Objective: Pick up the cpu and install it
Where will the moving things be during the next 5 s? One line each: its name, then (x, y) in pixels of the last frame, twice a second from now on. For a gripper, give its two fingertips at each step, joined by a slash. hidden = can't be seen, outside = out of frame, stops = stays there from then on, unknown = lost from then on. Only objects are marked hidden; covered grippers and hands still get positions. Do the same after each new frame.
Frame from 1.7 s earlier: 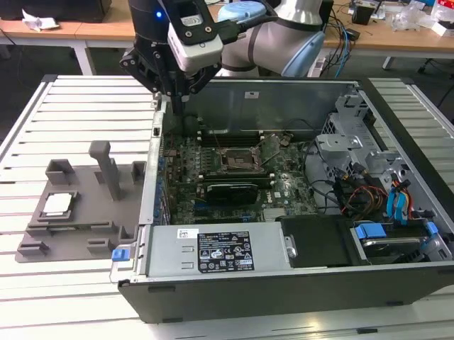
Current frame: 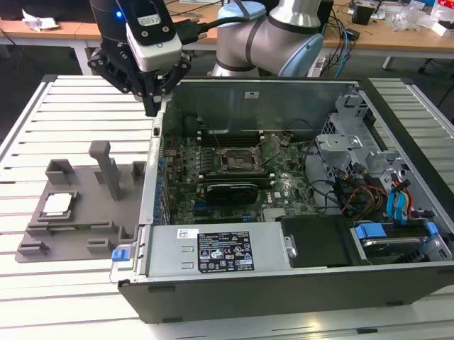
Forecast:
gripper: (157, 118)/(157, 118) (154, 119)/(153, 119) (150, 119)/(150, 119) (144, 119)/(144, 119) (140, 119)/(139, 119) (136, 119)/(136, 119) (134, 119)/(134, 119) (130, 120)/(130, 120) (127, 120)/(126, 120) (122, 120)/(121, 120) (116, 120)/(116, 120)

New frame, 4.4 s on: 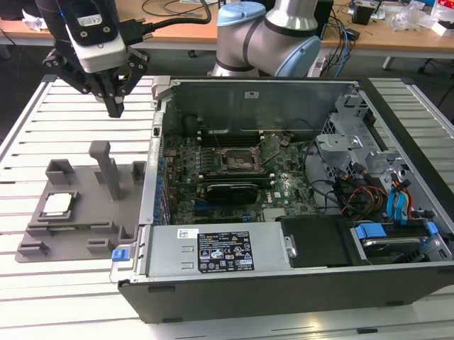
gripper: (123, 120)/(123, 120) (118, 120)/(118, 120) (109, 120)/(108, 120) (102, 120)/(102, 120) (98, 121)/(97, 121) (92, 121)/(91, 121) (86, 121)/(85, 121) (79, 121)/(79, 121) (71, 122)/(71, 122) (64, 122)/(64, 122) (56, 122)/(56, 122)

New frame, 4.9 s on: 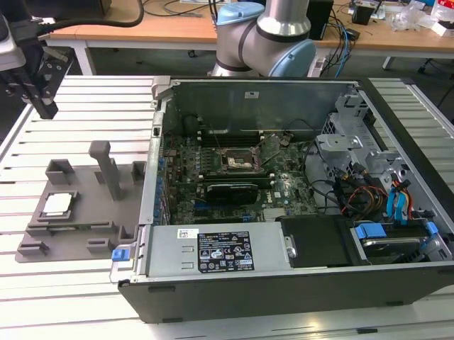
gripper: (58, 122)/(57, 122) (51, 122)/(51, 122) (45, 123)/(45, 123) (39, 123)/(39, 123) (34, 123)/(33, 123) (26, 124)/(25, 124) (26, 124)/(25, 124) (25, 124)/(25, 124) (26, 124)/(25, 124) (41, 122)/(7, 122) (43, 123)/(5, 122)

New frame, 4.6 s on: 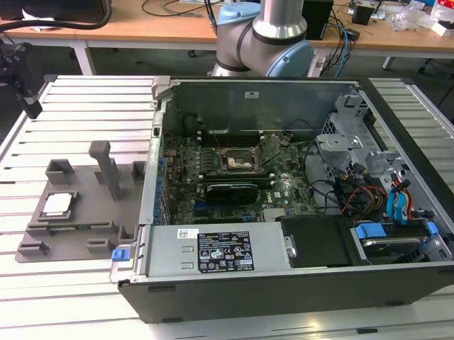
gripper: (43, 122)/(4, 121) (44, 124)/(5, 123) (45, 125)/(7, 125) (46, 128)/(9, 127) (47, 130)/(10, 129) (48, 131)/(11, 130) (49, 132)/(12, 132) (50, 134)/(13, 133) (51, 136)/(14, 136) stops

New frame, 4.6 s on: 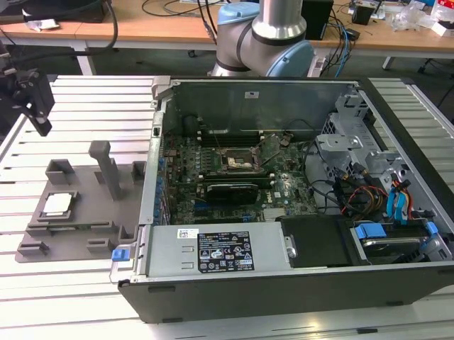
gripper: (52, 138)/(16, 138) (53, 139)/(17, 139) (54, 141)/(18, 140) (55, 143)/(19, 142) (56, 144)/(20, 144) (57, 146)/(22, 146) (58, 148)/(23, 147) (58, 149)/(23, 148) (59, 150)/(24, 150) stops

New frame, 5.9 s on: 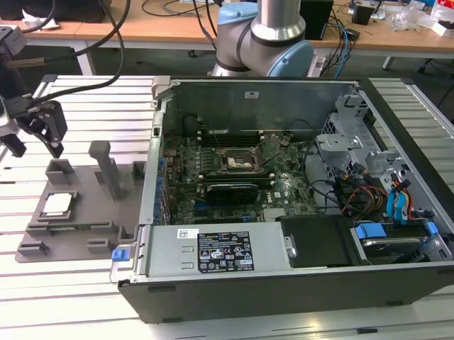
gripper: (64, 159)/(30, 158) (65, 160)/(31, 160) (66, 162)/(33, 161) (67, 164)/(34, 164) (66, 171)/(33, 170) (64, 175)/(30, 175) (64, 176)/(31, 176) (65, 179)/(32, 178) (66, 180)/(33, 180) (67, 182)/(35, 182) (68, 184)/(36, 183)

